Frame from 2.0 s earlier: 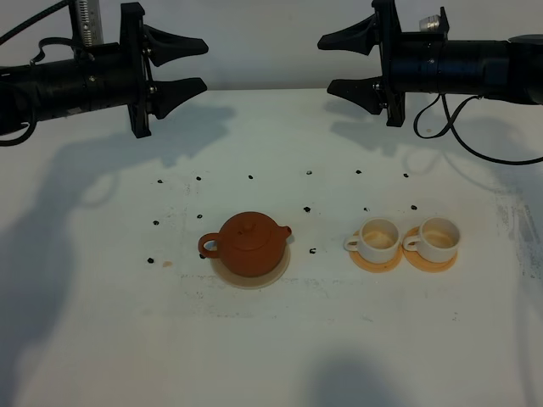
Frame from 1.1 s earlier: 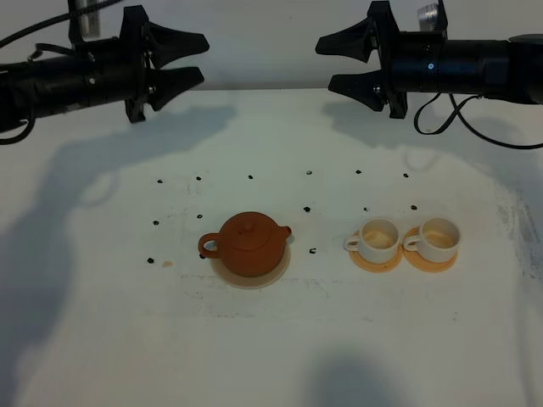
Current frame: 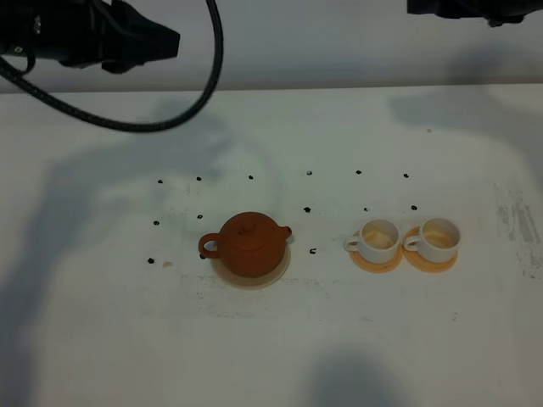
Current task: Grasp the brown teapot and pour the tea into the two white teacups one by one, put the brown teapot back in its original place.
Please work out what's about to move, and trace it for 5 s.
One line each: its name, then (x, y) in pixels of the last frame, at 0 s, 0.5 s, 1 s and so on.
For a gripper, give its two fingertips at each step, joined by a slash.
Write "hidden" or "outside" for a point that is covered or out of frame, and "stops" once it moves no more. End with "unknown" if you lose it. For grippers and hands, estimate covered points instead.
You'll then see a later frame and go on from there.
left gripper: (172, 36)/(179, 46) (129, 62)/(136, 72) (121, 96)/(128, 112) (134, 140)/(141, 155) (144, 160)/(151, 173) (153, 163)/(161, 177) (165, 172)/(174, 186) (165, 167)/(175, 182) (165, 167)/(174, 183) (166, 169)/(174, 186) (174, 187)/(175, 211)

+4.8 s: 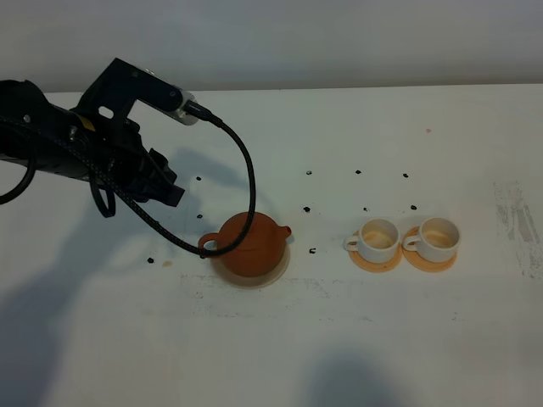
left gripper: (175, 177)/(181, 198) (173, 201)/(168, 228) (182, 176)/(180, 205) (193, 185)/(193, 217) (194, 200)/(192, 235) (201, 205)/(200, 241) (210, 210)/(208, 245) (213, 214)/(211, 249) (216, 218)/(214, 252) (218, 222)/(216, 254) (219, 225)/(217, 253)

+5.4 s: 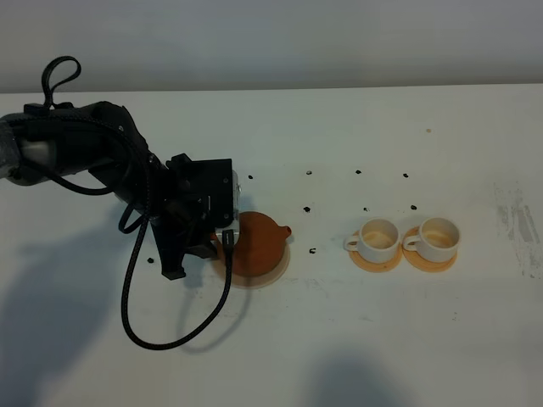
brown teapot: (249, 243) (250, 244) (251, 243) (257, 225) (263, 207) (292, 181) (320, 178) (329, 190) (333, 196) stops
left gripper: (219, 227)/(217, 252) (219, 239)/(218, 247) (220, 239)/(219, 247) (224, 221)/(223, 229) (228, 204)/(227, 211) (256, 177)/(255, 185) (285, 171)/(283, 179) (296, 177)/(294, 184) (302, 178)/(299, 185) (304, 174)/(301, 180) (306, 171)/(303, 178)

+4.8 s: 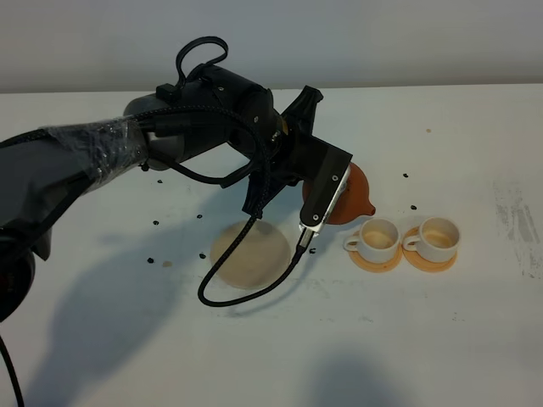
brown teapot: (335, 192) (336, 193) (337, 194) (339, 191) (340, 189) stops
left gripper: (305, 171)/(302, 178) (308, 170)/(305, 176) (311, 168)/(308, 175) (314, 165)/(310, 172) (315, 162)/(312, 169) (318, 159)/(314, 166) stops

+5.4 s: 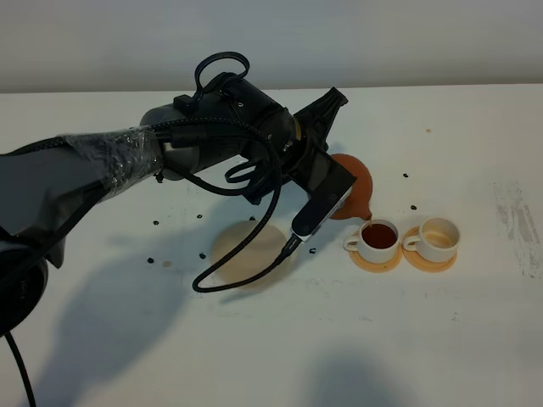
brown teapot: (339, 187) (335, 195) (331, 182) (324, 161) (330, 158) (331, 161) (329, 171) (328, 185) (327, 192) (332, 180) (357, 160)
left gripper: (318, 158)/(315, 164) (307, 171)/(304, 178) (297, 166)/(296, 173) (287, 157)/(289, 164) (294, 162)/(298, 169) (296, 167)/(300, 174) (296, 178)/(300, 184) (296, 191)/(300, 198) (296, 198)/(300, 205) (300, 186)/(304, 193) (323, 164)/(326, 171)

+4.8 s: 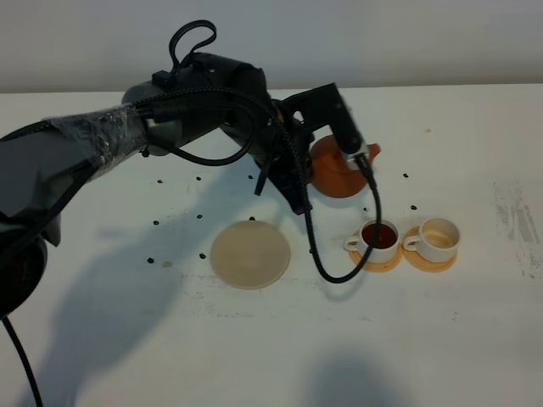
brown teapot: (338, 165) (378, 155) (395, 159) (393, 177) (401, 166) (402, 164) (402, 169) (402, 178) (404, 182) (408, 184) (410, 181)
left gripper: (305, 171)/(309, 178) (342, 157)/(346, 163) (359, 148)/(359, 156) (359, 160)/(357, 167) (367, 147)/(365, 154) (370, 143)/(368, 150) (373, 145)/(370, 152) (378, 150)/(374, 156) (385, 153)/(381, 159) (391, 155)/(386, 161) (392, 152)/(388, 158)

